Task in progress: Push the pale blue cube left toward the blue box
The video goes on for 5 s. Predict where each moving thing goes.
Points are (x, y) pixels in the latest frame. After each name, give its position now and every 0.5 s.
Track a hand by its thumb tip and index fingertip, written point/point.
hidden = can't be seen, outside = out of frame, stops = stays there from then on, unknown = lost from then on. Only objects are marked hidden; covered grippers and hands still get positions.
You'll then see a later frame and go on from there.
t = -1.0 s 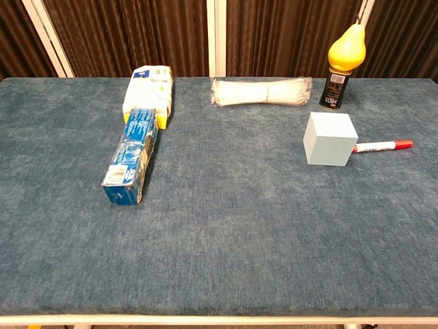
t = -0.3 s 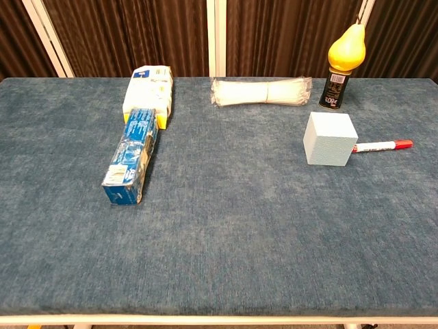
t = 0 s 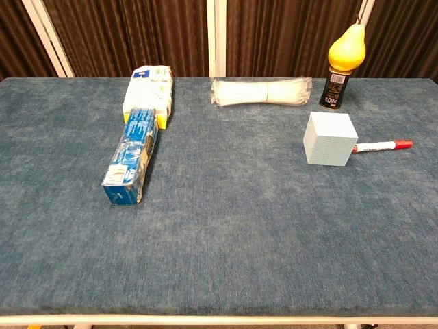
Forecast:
pale blue cube: (330, 138) (330, 138) (330, 138) (330, 138) (330, 138) (329, 138) (298, 140) (251, 146) (232, 148) (203, 150) (179, 151)
white marker with red cap: (379, 146) (379, 146) (379, 146) (379, 146) (379, 146) (387, 138) (357, 138) (311, 141) (306, 144) (262, 147) (254, 149)
five-fingered robot hand: outside (415, 141)/(397, 113) (387, 149)/(376, 131) (384, 152)/(377, 139) (381, 153)/(376, 143) (393, 145)/(389, 137) (356, 144)/(353, 136) (314, 147)/(310, 139) (312, 150)/(307, 142) (269, 154)/(264, 145) (261, 154)/(255, 145)

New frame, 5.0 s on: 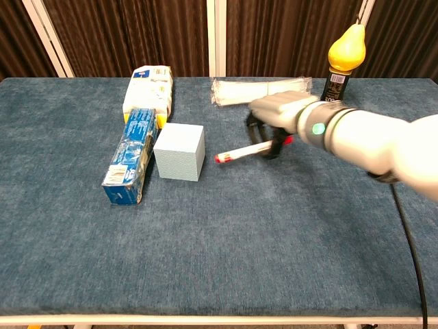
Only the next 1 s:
white marker with red cap: (254, 149) (331, 152) (356, 151)
five-fingered robot hand: (261, 154)/(255, 145) (343, 157)/(329, 141) (406, 150)/(391, 124)

